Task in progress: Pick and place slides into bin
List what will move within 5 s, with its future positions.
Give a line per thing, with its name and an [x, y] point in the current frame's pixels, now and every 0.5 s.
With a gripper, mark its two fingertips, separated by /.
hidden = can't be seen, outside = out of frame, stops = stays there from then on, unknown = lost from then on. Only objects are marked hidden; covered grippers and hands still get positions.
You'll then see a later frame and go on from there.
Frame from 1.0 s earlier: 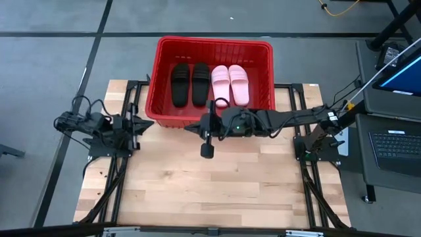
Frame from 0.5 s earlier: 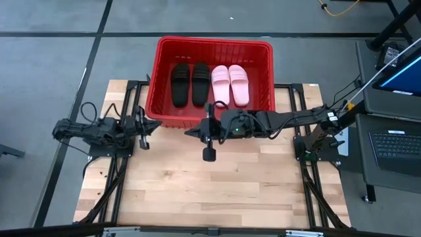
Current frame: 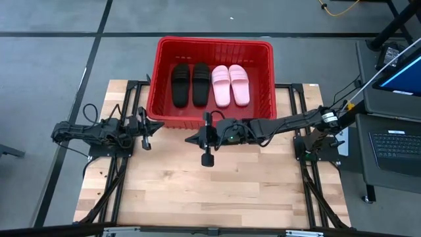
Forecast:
robot's right gripper: [186, 141]/[186, 140] [198, 145]/[198, 145] [211, 149]/[211, 148] [253, 150]/[253, 149] [263, 140]/[262, 138] [275, 139]/[274, 137] [269, 145]/[268, 142] stops

